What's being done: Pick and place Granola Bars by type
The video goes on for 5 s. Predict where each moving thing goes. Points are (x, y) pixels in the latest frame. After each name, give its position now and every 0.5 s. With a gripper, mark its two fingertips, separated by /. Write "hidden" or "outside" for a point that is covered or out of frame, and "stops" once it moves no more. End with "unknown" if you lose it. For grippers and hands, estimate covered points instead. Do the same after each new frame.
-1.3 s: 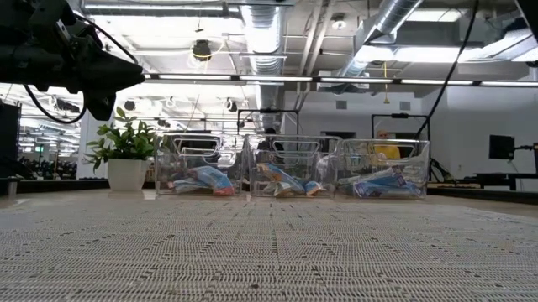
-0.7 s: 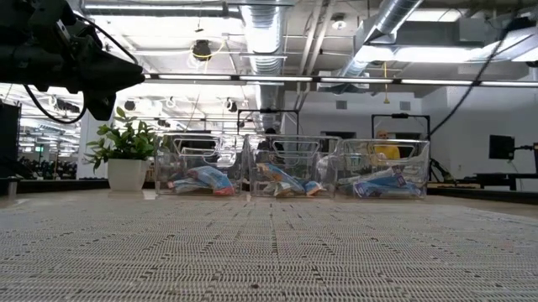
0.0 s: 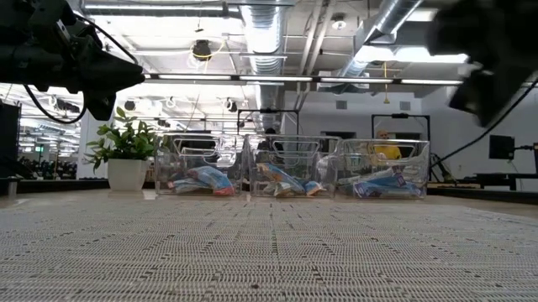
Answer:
red and blue granola bar: hidden hidden hidden hidden hidden hidden (461, 80) (412, 74) (330, 65) (249, 55) (234, 94)
robot's right gripper: (500, 100)/(482, 122) outside outside outside outside outside outside (324, 52)/(321, 59) (275, 35)/(275, 40) (246, 60)/(248, 63) (215, 95)/(218, 97)

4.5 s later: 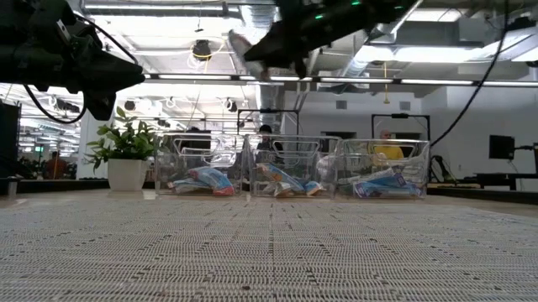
red and blue granola bar: (249, 55) (234, 94) (219, 132) (204, 170) stops
robot's right gripper: (246, 60)/(248, 63) (215, 95)/(218, 97) (210, 114)/(213, 115) (207, 111)/(215, 116) (228, 78)/(235, 90) (341, 88)/(336, 105) (405, 73)/(390, 95) (434, 68)/(410, 89) (458, 104)/(433, 122) stops

